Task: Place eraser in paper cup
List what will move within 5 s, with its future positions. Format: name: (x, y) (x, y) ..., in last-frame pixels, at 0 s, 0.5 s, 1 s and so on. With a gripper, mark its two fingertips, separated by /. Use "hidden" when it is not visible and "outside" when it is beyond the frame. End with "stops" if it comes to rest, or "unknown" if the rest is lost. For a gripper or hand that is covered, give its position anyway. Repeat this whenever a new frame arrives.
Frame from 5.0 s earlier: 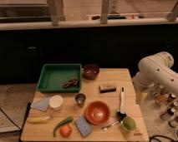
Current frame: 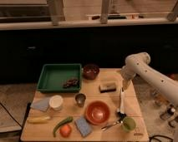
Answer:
robot's right gripper: (125, 89)/(118, 74) (123, 90)/(117, 75) (121, 91)/(115, 77) (120, 92)/(114, 78) (119, 93)/(112, 79) (120, 94)/(112, 80) (120, 94)/(112, 81) (120, 93)/(114, 83) (118, 90)/(115, 85) (118, 88)/(117, 86) (120, 90)/(116, 84)

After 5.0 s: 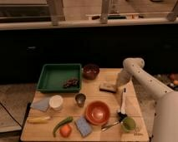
robot's right gripper: (120, 90)/(116, 84) (119, 90)/(116, 85) (119, 89)/(116, 85) (119, 90)/(116, 84) (120, 90)/(115, 83) (121, 91)/(114, 81) (122, 93)/(112, 80) (122, 94)/(112, 81) stops

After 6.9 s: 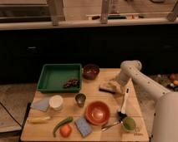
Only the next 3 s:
robot's right gripper: (122, 94)/(111, 82) (122, 94)/(111, 82) (122, 94)/(111, 82) (121, 93)/(110, 81) (119, 93)/(109, 80) (118, 94)/(109, 81) (115, 96)/(107, 82)

